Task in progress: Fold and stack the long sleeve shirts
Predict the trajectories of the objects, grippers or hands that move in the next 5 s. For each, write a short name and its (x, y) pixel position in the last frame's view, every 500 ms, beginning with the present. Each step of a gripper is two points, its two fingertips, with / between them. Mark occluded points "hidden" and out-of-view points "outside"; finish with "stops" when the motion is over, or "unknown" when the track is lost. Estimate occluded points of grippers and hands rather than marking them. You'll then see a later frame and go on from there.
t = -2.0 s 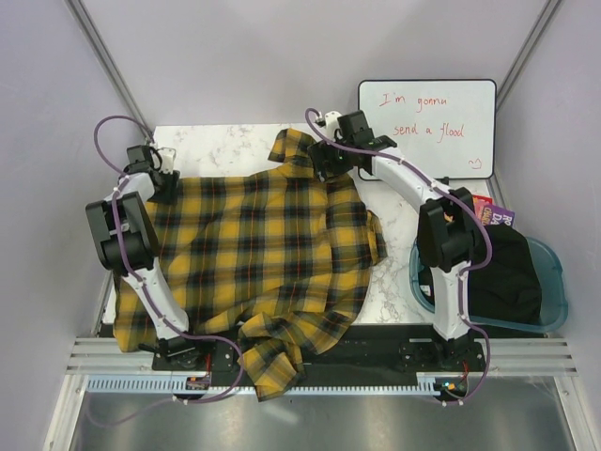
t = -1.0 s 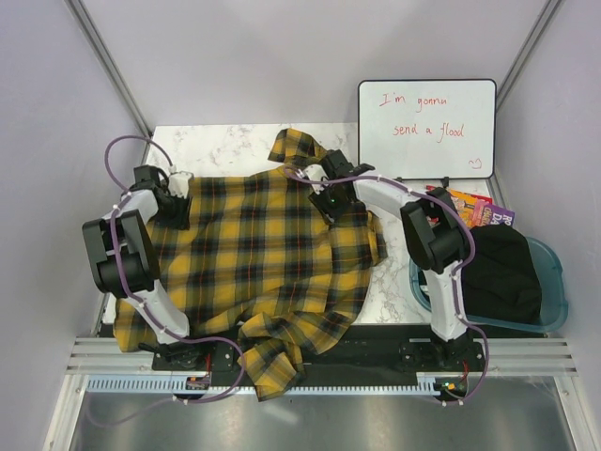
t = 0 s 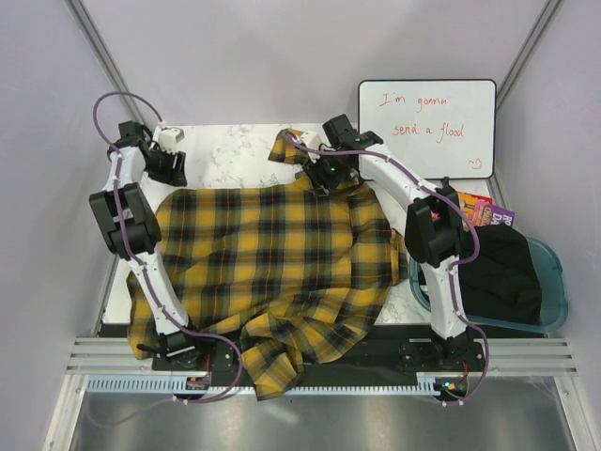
yellow and black plaid shirt: (270, 265) (270, 265) (281, 269) (284, 270) (284, 269) (280, 268) (270, 265) stops
robot's left gripper: (174, 179)/(187, 184) (189, 194)/(189, 194) (200, 249)/(201, 250) (184, 232)/(199, 250) (197, 252)/(211, 271) (183, 212)/(183, 212) (145, 186)/(159, 190) (177, 219)/(187, 223) (169, 204)/(187, 210) (168, 186)/(186, 194) (167, 180)/(183, 189)
robot's right gripper: (315, 195)/(321, 187) (310, 197)/(316, 190) (311, 199)/(317, 191) (315, 201)/(322, 194) (347, 189)/(356, 182) (349, 192)/(357, 186) (350, 194)/(357, 189) (335, 188)/(343, 181) (318, 164)/(333, 152) (336, 146)/(353, 135) (334, 154)/(335, 153)

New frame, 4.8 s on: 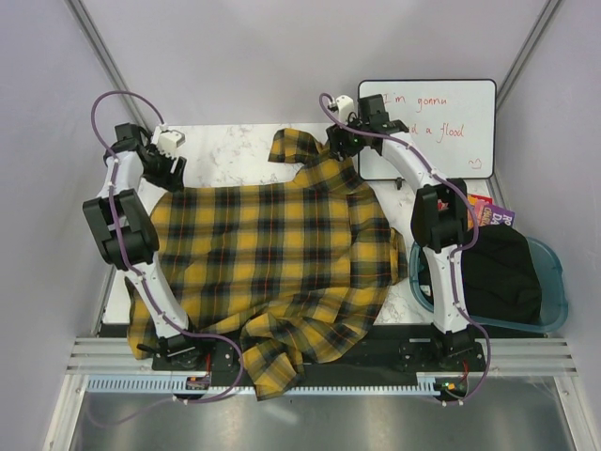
yellow and black plaid shirt: (270, 262) (270, 262) (268, 256) (266, 244) (265, 244) (266, 254) (265, 261) (264, 265) stops
robot's left gripper: (167, 180)/(183, 188) (175, 180)/(185, 189) (181, 188)/(183, 190) (174, 168)/(174, 168) (164, 170)/(164, 170) (163, 192)/(163, 192) (163, 206)/(163, 206) (162, 216)/(162, 216) (162, 230)/(165, 235) (178, 216)/(185, 225) (173, 240)/(177, 246)
robot's right gripper: (330, 156)/(341, 148) (332, 148)/(332, 148) (331, 140)/(331, 140) (329, 116)/(329, 116) (333, 126)/(333, 126) (341, 157)/(341, 157) (344, 181)/(344, 181) (339, 216)/(339, 216) (339, 241)/(345, 234) (367, 219)/(372, 216) (379, 250)/(380, 250)

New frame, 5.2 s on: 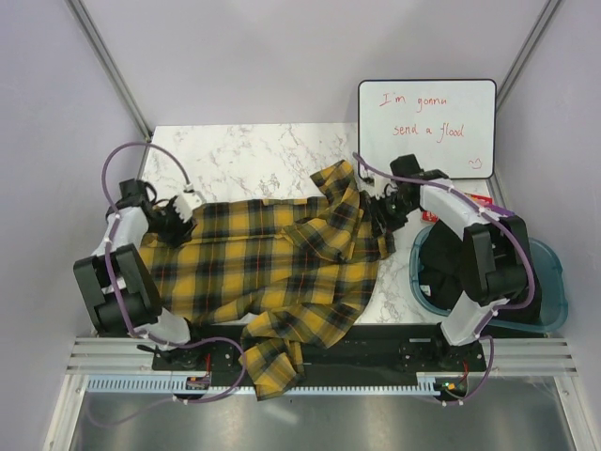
robot's left gripper: (184, 225)/(193, 239) (210, 180)/(226, 199) (207, 177)/(224, 197) (196, 171)/(220, 192) (201, 190)/(221, 200) (266, 190)/(280, 205) (301, 198)/(315, 213) (306, 205)/(310, 209) (309, 203)/(309, 203) (302, 234)/(302, 234) (294, 242)/(294, 242)
robot's right gripper: (371, 238)/(376, 236) (348, 169)/(359, 167) (346, 178)/(350, 178) (317, 195)/(317, 195) (285, 242)/(293, 229) (331, 204)/(336, 202) (325, 234)/(329, 234) (322, 242)/(326, 242) (349, 215)/(361, 199) (337, 241)/(341, 205) (317, 250)/(316, 217)

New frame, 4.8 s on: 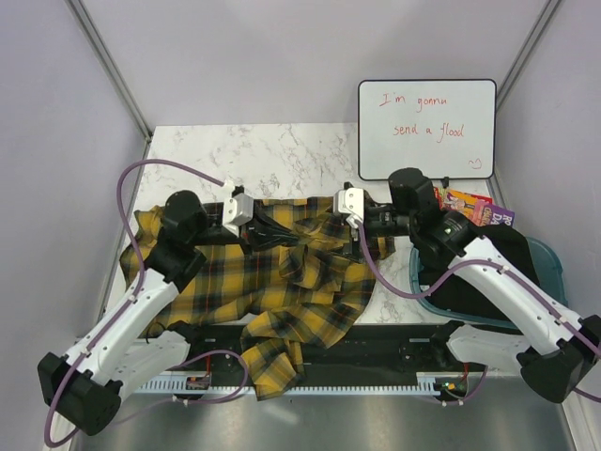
robot's left gripper: (298, 236)/(298, 236) (287, 243)/(287, 246) (241, 204)/(262, 241) (245, 206)/(265, 238) (261, 221)/(276, 251) (266, 261)/(266, 261) (291, 298)/(291, 298) (273, 195)/(273, 195) (250, 182)/(250, 182) (209, 199)/(209, 199) (184, 216)/(184, 216)
robot's right gripper: (325, 251)/(325, 214) (305, 226)/(305, 226) (296, 227)/(296, 227) (286, 230)/(286, 230) (284, 230)/(284, 230) (323, 198)/(334, 179) (323, 199)/(329, 193) (314, 240)/(320, 235) (324, 252)/(332, 245) (330, 208)/(341, 197) (335, 220)/(346, 210)

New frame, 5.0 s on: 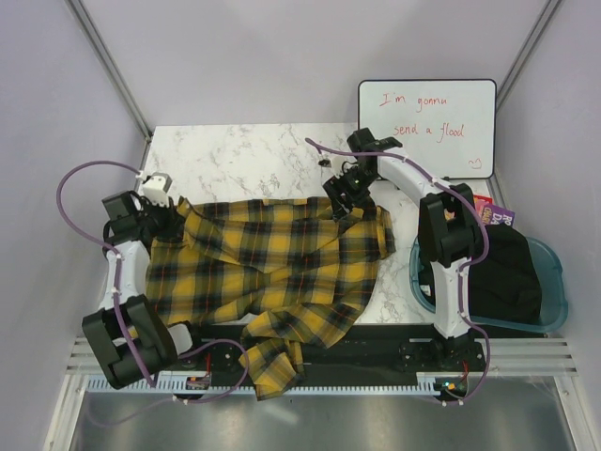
robot's left gripper: (183, 218)/(183, 218) (169, 224)/(179, 225) (167, 208)/(181, 211) (158, 229)/(168, 230) (207, 191)/(218, 201) (343, 212)/(345, 227) (348, 220)/(351, 232) (352, 226)/(352, 226) (361, 217)/(361, 217) (354, 238)/(355, 246) (252, 179)/(262, 188)
robot's right gripper: (335, 220)/(346, 210) (341, 214)/(351, 205) (351, 206)/(359, 199) (360, 223)/(367, 217) (363, 195)/(370, 191) (375, 200)/(381, 200) (369, 200)/(375, 200) (371, 202)/(371, 202) (371, 203)/(371, 203) (376, 201)/(376, 201) (379, 193)/(386, 191)

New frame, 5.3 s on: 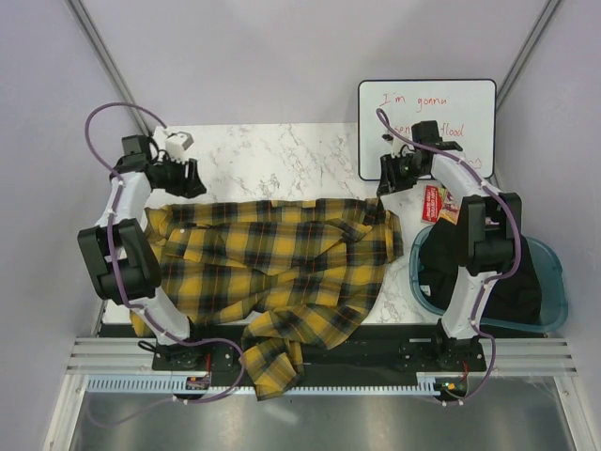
yellow and black plaid shirt: (265, 271) (265, 271) (265, 271) (265, 271) (264, 270) (262, 268) (262, 266) (262, 266) (264, 260) (268, 252) (268, 252)
robot's left gripper: (194, 186)/(207, 190) (158, 190)/(176, 195) (149, 200)/(164, 202) (163, 204)/(174, 206) (165, 208)/(166, 208) (155, 199)/(155, 199) (147, 195)/(160, 196) (173, 227)/(185, 230) (182, 233)/(192, 234) (182, 226)/(196, 233) (172, 262)/(186, 268)
robot's right gripper: (378, 194)/(384, 193) (372, 204)/(378, 205) (373, 202)/(373, 202) (373, 202)/(373, 202) (373, 202)/(373, 202) (374, 197)/(374, 197) (370, 188)/(378, 187) (345, 208)/(351, 205) (351, 218)/(357, 215) (357, 227)/(365, 218) (347, 324)/(342, 304)

